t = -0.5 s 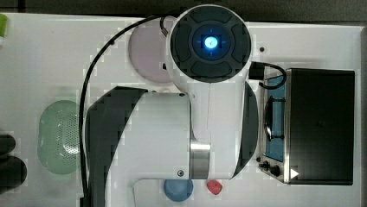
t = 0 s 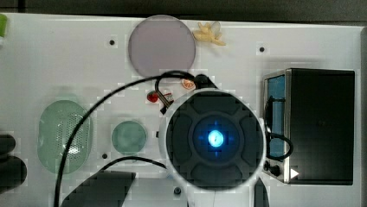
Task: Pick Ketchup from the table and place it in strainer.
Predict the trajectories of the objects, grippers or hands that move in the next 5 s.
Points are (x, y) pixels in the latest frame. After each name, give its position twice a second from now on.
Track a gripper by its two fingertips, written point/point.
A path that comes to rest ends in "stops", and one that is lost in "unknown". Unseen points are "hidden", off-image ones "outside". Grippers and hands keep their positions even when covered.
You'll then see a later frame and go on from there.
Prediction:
red ketchup bottle: (170, 116) (170, 116) (170, 116) (170, 116) (170, 116) (170, 116) (170, 117) (171, 118) (175, 118) (142, 131) (105, 140)
gripper: (205, 152)/(178, 120) (201, 118)/(173, 94) (199, 116)/(169, 111) (196, 117)/(167, 120) (193, 123)/(167, 127) (189, 123)/(165, 127) (185, 125)/(169, 127) (186, 127)/(170, 129) (194, 130)/(173, 133) (164, 120)/(142, 123) (108, 142)/(88, 145)

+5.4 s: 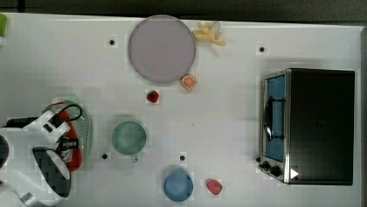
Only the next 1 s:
red ketchup bottle: (68, 139) (57, 138) (68, 136)
gripper: (73, 144)/(52, 146) (59, 150)/(37, 149) (72, 153)/(45, 151)

